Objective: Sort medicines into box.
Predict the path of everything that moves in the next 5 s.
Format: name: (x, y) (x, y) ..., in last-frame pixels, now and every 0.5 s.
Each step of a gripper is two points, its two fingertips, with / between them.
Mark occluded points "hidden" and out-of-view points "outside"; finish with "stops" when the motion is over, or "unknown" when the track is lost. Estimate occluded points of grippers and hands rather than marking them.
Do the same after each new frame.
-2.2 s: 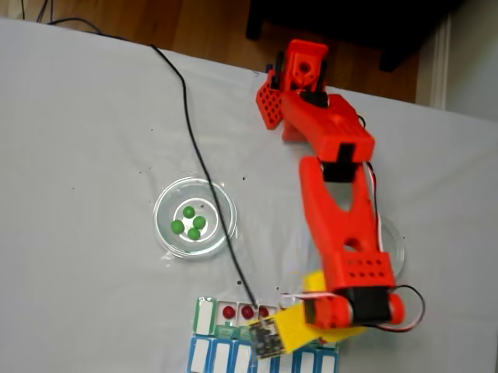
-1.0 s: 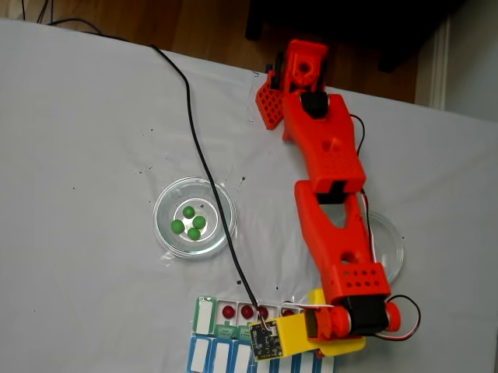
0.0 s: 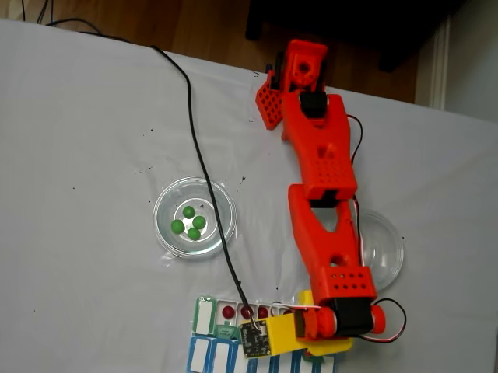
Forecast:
red robot gripper: (300, 319)/(302, 340) (294, 313)/(296, 335) (245, 264)/(247, 284) (197, 215)/(199, 233) (198, 204)/(202, 222) (204, 201)/(209, 219) (204, 205)/(209, 222) (204, 209)/(209, 225) (203, 213)/(209, 229) (202, 215)/(209, 232) (200, 217)/(208, 235)

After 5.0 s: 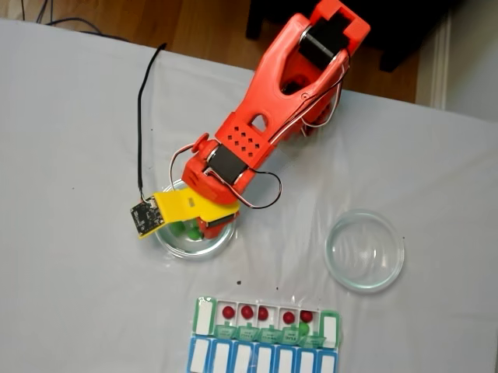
red robot gripper: (200, 217)/(208, 235) (200, 217)/(209, 235) (201, 217)/(210, 234) (201, 217)/(210, 234) (200, 217)/(209, 234) (199, 217)/(208, 235) (200, 218)/(206, 231) (214, 227)/(219, 239) (232, 239)/(235, 251) (250, 250)/(252, 262) (285, 275)/(288, 286)

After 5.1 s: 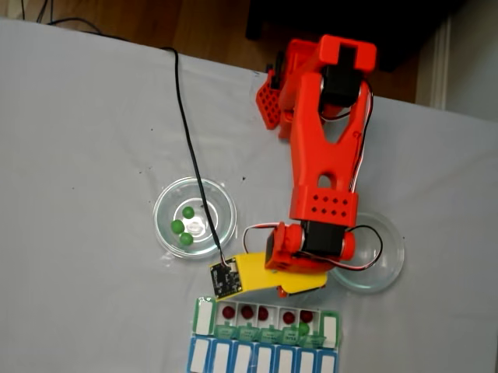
red robot gripper: (293, 280)/(295, 291) (288, 305)/(289, 316) (289, 313)/(290, 325) (290, 320)/(290, 332) (292, 319)/(291, 331) (291, 318)/(290, 340) (291, 299)/(291, 321) (263, 270)/(266, 289) (229, 239)/(235, 257) (195, 209)/(205, 225) (191, 208)/(202, 225)

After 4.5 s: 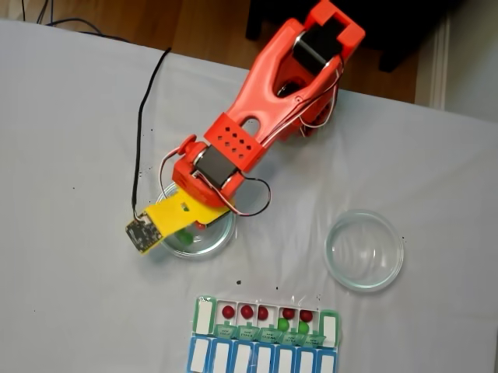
red robot gripper: (195, 209)/(205, 225) (191, 208)/(202, 225) (188, 208)/(199, 225) (188, 208)/(199, 226) (188, 209)/(199, 227) (188, 210)/(199, 228) (190, 211)/(200, 228) (193, 214)/(199, 225) (200, 212)/(206, 223) (232, 262)/(234, 274) (254, 295)/(253, 307)

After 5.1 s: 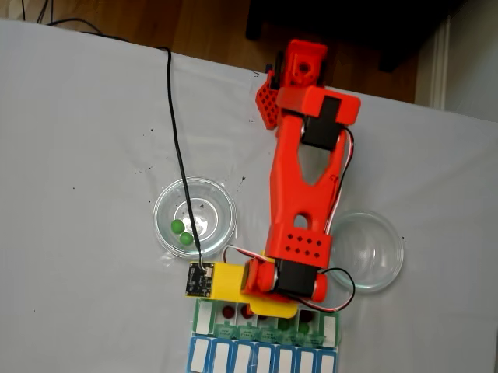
red robot gripper: (258, 301)/(257, 312) (265, 310)/(265, 322) (269, 318)/(268, 330) (267, 321)/(265, 334) (268, 320)/(266, 343) (262, 304)/(261, 330) (231, 257)/(230, 278) (195, 208)/(195, 227) (198, 212)/(194, 232) (193, 226)/(188, 248) (190, 224)/(184, 247)

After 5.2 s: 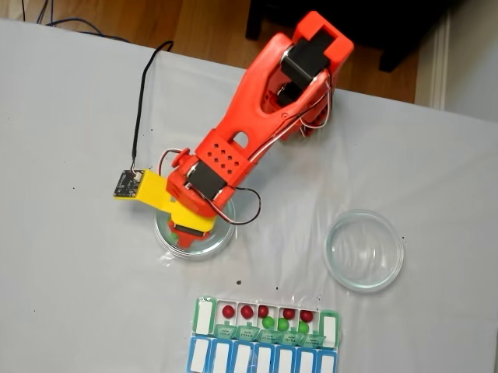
green pill: hidden (174, 225) hidden hidden (180, 239) (181, 239) (179, 235) (176, 231) stops
green pill: (176, 236) (176, 237) (176, 236) (194, 246) (194, 243) hidden hidden hidden hidden hidden hidden
red robot gripper: (189, 223)/(183, 246) (189, 221)/(181, 248) (188, 222)/(178, 251) (187, 223)/(177, 253) (189, 223)/(182, 249) (195, 223)/(191, 247) (197, 225)/(193, 248) (197, 227)/(194, 249) (198, 228)/(194, 250) (198, 229)/(194, 250) (198, 235)/(195, 249)

